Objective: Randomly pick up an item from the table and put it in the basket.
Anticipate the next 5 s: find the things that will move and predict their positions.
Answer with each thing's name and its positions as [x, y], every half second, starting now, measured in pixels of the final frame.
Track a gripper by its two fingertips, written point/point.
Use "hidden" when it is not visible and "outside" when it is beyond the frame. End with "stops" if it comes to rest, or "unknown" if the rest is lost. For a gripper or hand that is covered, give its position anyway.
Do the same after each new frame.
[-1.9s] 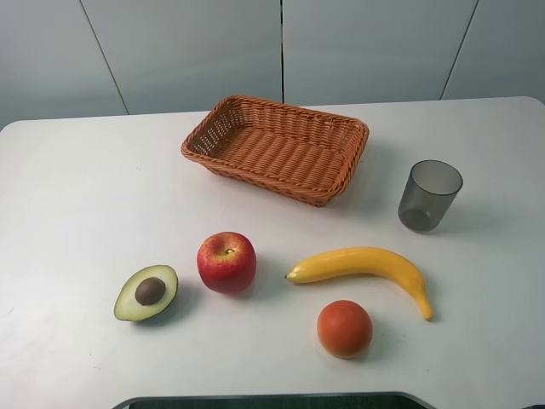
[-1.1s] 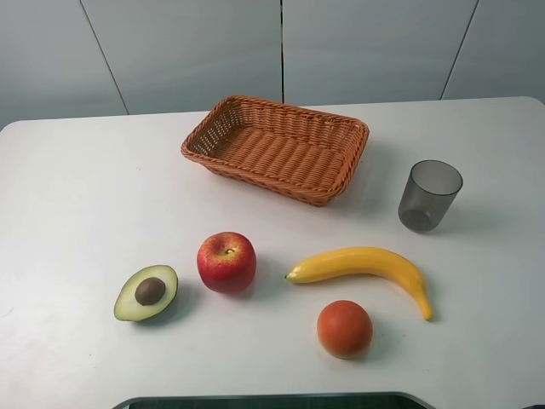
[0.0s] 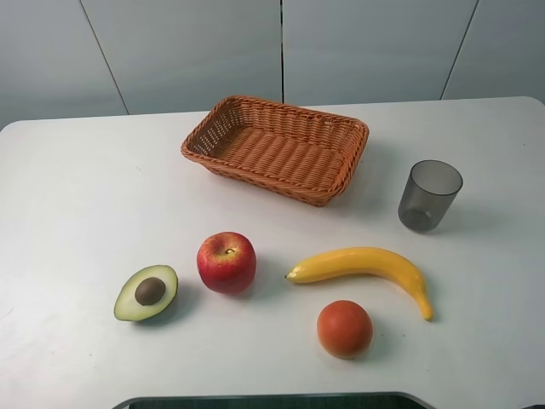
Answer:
black robot gripper: outside outside outside [397, 153]/[396, 148] [305, 205]/[307, 198] [237, 250]/[245, 234] [224, 277]/[236, 244] [209, 281]/[230, 240] [210, 284]/[231, 243] [214, 289]/[234, 248] [214, 289]/[233, 250]

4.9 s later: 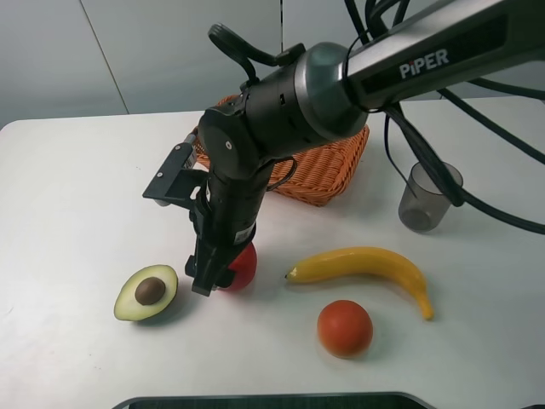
red apple: [227, 262] [227, 262] [222, 230] [280, 157] [288, 146] [293, 146] [291, 141] [287, 129] stops
black robot gripper: [214, 289]/[233, 250] [214, 289]/[233, 250] [199, 253]/[232, 216] [252, 162]/[300, 150] [262, 150]/[308, 141] [266, 144]/[317, 136] [265, 143]/[326, 134] [299, 146]/[362, 135] [389, 154]/[462, 153] [490, 145]/[527, 152] outside

